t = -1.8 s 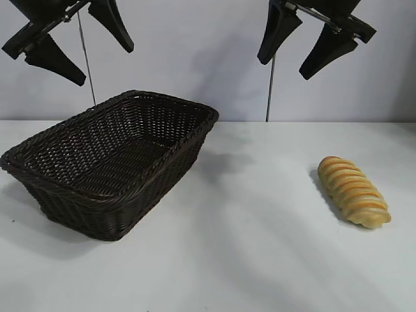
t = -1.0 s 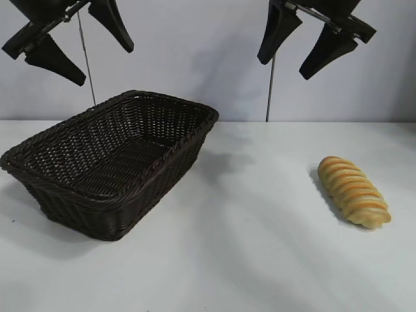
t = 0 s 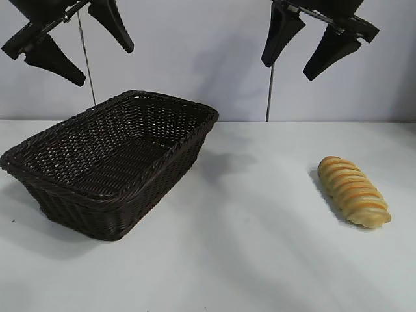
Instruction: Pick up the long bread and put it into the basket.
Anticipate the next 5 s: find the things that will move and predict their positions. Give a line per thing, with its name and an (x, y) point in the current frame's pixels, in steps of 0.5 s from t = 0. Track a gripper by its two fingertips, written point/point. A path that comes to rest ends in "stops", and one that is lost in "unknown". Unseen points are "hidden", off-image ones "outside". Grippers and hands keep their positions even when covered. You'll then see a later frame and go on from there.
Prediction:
dark wicker basket: (110, 164) (110, 164) (110, 164) (110, 164) (110, 164) (110, 164) (110, 164) (113, 164) (123, 161) (135, 145) (158, 144)
left gripper: (83, 83)/(131, 50) (54, 64)/(109, 29) (10, 116)/(77, 71) (1, 151)/(61, 96) (3, 167)/(64, 111) (13, 191)/(70, 137) (31, 212)/(74, 168) (50, 208)/(64, 188) (53, 196)/(60, 180) (56, 172)/(64, 158) (65, 156)/(76, 147)

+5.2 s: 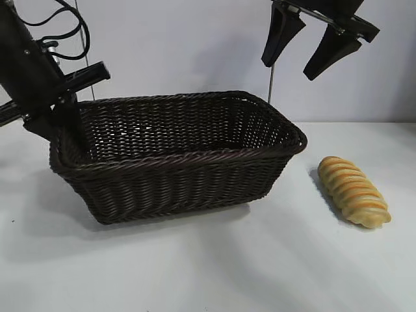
dark wicker basket: (174, 156) (176, 161) (178, 169) (178, 174) stops
left gripper: (73, 153)/(86, 150) (86, 151)/(98, 147) (92, 158)/(105, 154) (84, 161)/(115, 156) (70, 145)/(126, 132) (71, 109)/(124, 87) (75, 86)/(129, 57) (78, 84)/(131, 53) stops
right gripper: (266, 64)/(308, 78) (266, 64)/(308, 78) (266, 64)/(308, 78) (266, 64)/(308, 78) (266, 64)/(308, 78) (266, 64)/(308, 78) (267, 65)/(309, 78) (268, 65)/(310, 79) (314, 80)/(360, 80) (334, 105)/(381, 100) (338, 154)/(385, 147)

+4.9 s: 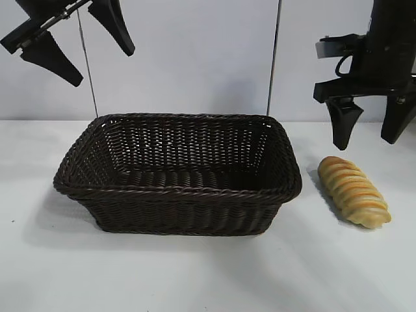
long ridged bread: (354, 192) (354, 192) (356, 192) (356, 170) (353, 120) (346, 80) (289, 85) (236, 94) (212, 122) (201, 160) (201, 177)
right gripper: (341, 148)/(388, 142) (331, 171)/(376, 164) (337, 188)/(371, 182) (340, 176)/(367, 169) (338, 125)/(365, 120) (332, 85)/(357, 80) (275, 89)/(300, 85) (222, 99)/(247, 95) (198, 127)/(224, 122) (181, 134)/(222, 130) (204, 98)/(252, 100)

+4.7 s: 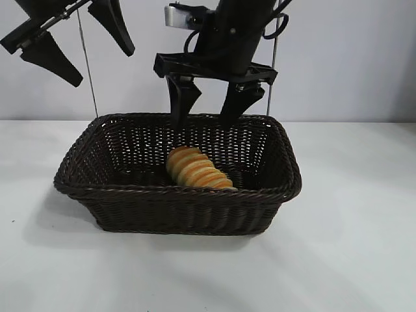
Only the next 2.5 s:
right gripper: (177, 132)/(226, 128) (219, 79)/(267, 85) (250, 39)/(297, 52) (248, 41)/(294, 55) (249, 56)/(296, 69) (252, 72)/(298, 83)

